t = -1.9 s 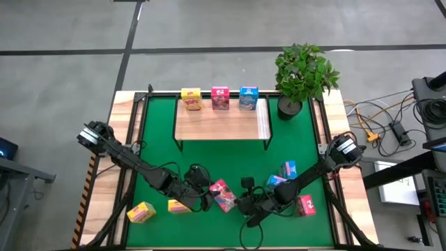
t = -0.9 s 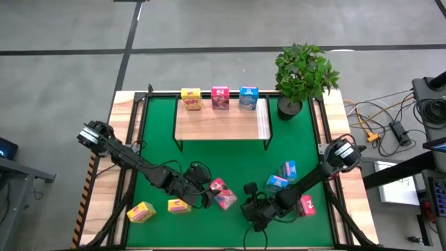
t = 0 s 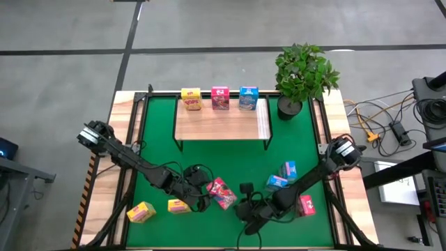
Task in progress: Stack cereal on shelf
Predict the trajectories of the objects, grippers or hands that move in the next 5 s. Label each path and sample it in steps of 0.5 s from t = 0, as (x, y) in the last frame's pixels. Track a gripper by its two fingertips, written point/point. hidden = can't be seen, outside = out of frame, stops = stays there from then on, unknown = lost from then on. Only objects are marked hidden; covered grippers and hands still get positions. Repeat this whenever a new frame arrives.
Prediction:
robot's right gripper: (233, 208)/(233, 208) (231, 201)/(231, 201) (233, 205)/(233, 205) (234, 207)/(234, 207) (233, 206)/(233, 206) (235, 211)/(235, 211) (234, 200)/(234, 200) (231, 202)/(231, 202) (232, 197)/(232, 197) (237, 204)/(237, 204) (238, 203)/(238, 203)

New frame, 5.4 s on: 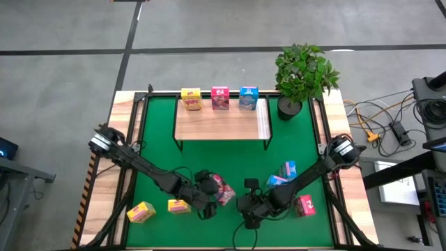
pink cereal box: (220, 190) (220, 190) (220, 190) (222, 194) (226, 200) (225, 205) (220, 206) (220, 206) (221, 205) (222, 203) (223, 201)
robot's left gripper: (221, 188)/(224, 202) (218, 187)/(219, 202) (211, 181)/(212, 196) (211, 178)/(213, 193) (211, 169)/(217, 182) (216, 176)/(221, 190) (214, 182)/(217, 197) (213, 196)/(214, 207) (214, 203)/(214, 204) (216, 199)/(216, 199) (212, 204)/(212, 204)
robot's right gripper: (239, 202)/(239, 202) (234, 194)/(234, 194) (230, 195)/(230, 195) (235, 192)/(235, 192) (238, 198)/(238, 198) (237, 199)/(237, 199) (236, 200)/(236, 200) (234, 203)/(234, 203) (237, 204)/(237, 204) (238, 207)/(238, 207) (239, 208)/(239, 208)

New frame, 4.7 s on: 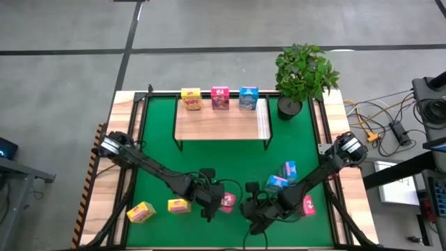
pink cereal box: (223, 202) (222, 200) (222, 199) (221, 198) (219, 195) (217, 192) (217, 192) (217, 192) (217, 191) (215, 189) (212, 186)
robot's left gripper: (218, 194)/(218, 194) (207, 199)/(207, 199) (206, 188)/(206, 188) (209, 188)/(209, 188) (205, 187)/(205, 187) (207, 186)/(207, 186) (202, 182)/(202, 182) (202, 187)/(202, 187) (203, 188)/(203, 188) (200, 186)/(200, 186) (198, 178)/(198, 178)
robot's right gripper: (239, 208)/(239, 208) (238, 208)/(238, 208) (237, 209)/(237, 209) (236, 208)/(236, 208) (236, 208)/(236, 208) (237, 207)/(237, 207) (240, 200)/(240, 200) (239, 195)/(239, 195) (238, 193)/(238, 193) (238, 193)/(238, 193) (236, 188)/(236, 188)

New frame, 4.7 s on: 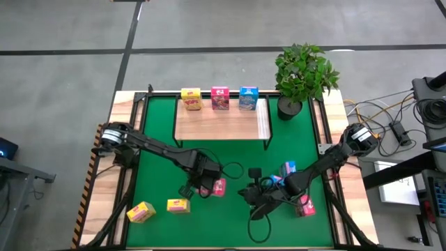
pink cereal box: (213, 187) (211, 185) (209, 184) (209, 183) (208, 183) (207, 182) (205, 182) (204, 181) stops
robot's left gripper: (198, 184)/(198, 184) (199, 178)/(199, 178) (197, 171)/(197, 171) (193, 173)/(193, 173) (195, 175)/(195, 175) (197, 177)/(197, 177) (192, 175)/(192, 175) (188, 173)/(188, 173) (194, 174)/(194, 174) (190, 174)/(190, 174) (187, 172)/(187, 172)
robot's right gripper: (237, 192)/(237, 192) (233, 185)/(233, 185) (227, 180)/(227, 180) (228, 188)/(228, 188) (227, 190)/(227, 190) (223, 188)/(223, 188) (216, 185)/(216, 185) (208, 177)/(208, 177) (220, 178)/(220, 178) (219, 181)/(219, 181) (214, 182)/(214, 182)

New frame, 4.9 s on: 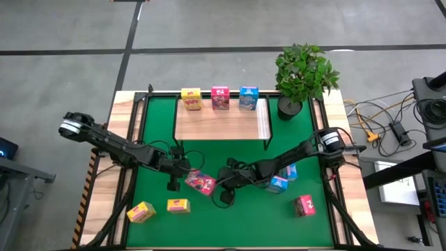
pink cereal box: (201, 183) (201, 183) (203, 183) (201, 182) (200, 181) (200, 181) (200, 181) (195, 178) (195, 178) (196, 177) (191, 172)
robot's right gripper: (215, 182)/(215, 182) (216, 181)/(216, 181) (225, 193)/(225, 193) (223, 194)/(223, 194) (217, 190)/(217, 190) (216, 189)/(216, 189) (211, 189)/(211, 189) (209, 187)/(209, 187) (211, 185)/(211, 185) stops

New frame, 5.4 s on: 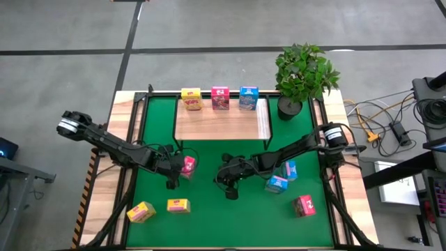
pink cereal box: (187, 167) (187, 167) (186, 167) (186, 167) (187, 167) (187, 167) (187, 167) (187, 167) hidden hidden (196, 169)
robot's left gripper: (180, 168)/(180, 168) (179, 168)/(179, 168) (175, 164)/(175, 164) (178, 158)/(178, 158) (186, 161)/(186, 161) (179, 162)/(186, 167) (180, 160)/(191, 168) (180, 158)/(192, 166) (183, 161)/(193, 168) (185, 163)/(192, 168) (195, 162)/(198, 170)
robot's right gripper: (213, 180)/(213, 180) (209, 173)/(209, 173) (207, 171)/(207, 171) (208, 171)/(208, 171) (211, 167)/(211, 167) (221, 163)/(221, 163) (229, 161)/(229, 161) stops

